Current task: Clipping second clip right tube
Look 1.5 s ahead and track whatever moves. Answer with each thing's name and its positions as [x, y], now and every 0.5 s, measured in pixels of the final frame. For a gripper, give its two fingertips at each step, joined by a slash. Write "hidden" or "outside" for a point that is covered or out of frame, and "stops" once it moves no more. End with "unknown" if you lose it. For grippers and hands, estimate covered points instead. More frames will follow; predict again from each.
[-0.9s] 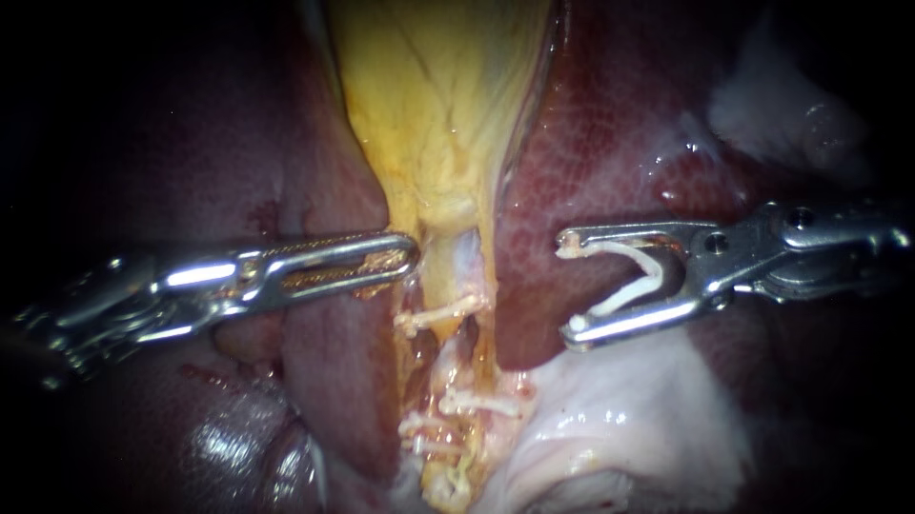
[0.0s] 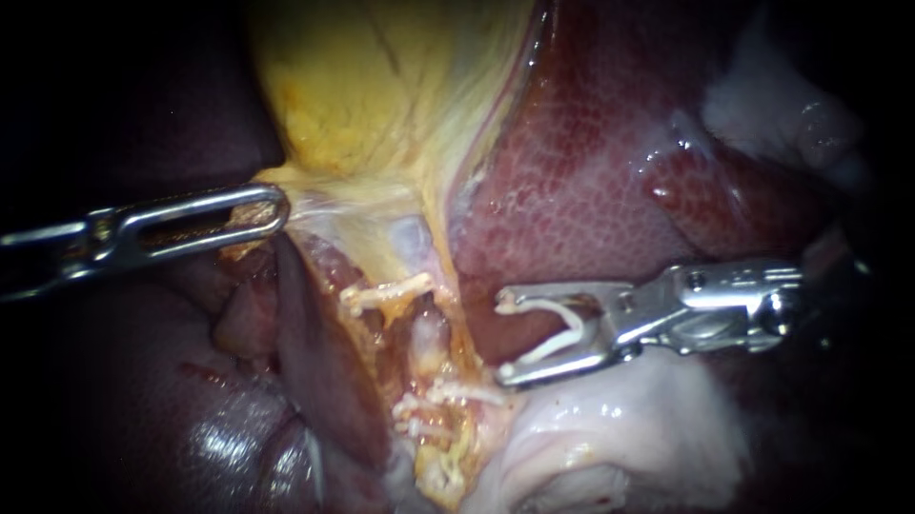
white polymer clip: [545, 331] [482, 336] [469, 391] [452, 403]
right gripper: [497, 297]/[497, 377] [446, 308]/[440, 377] [437, 364]/[425, 434] [426, 393]/[410, 414]

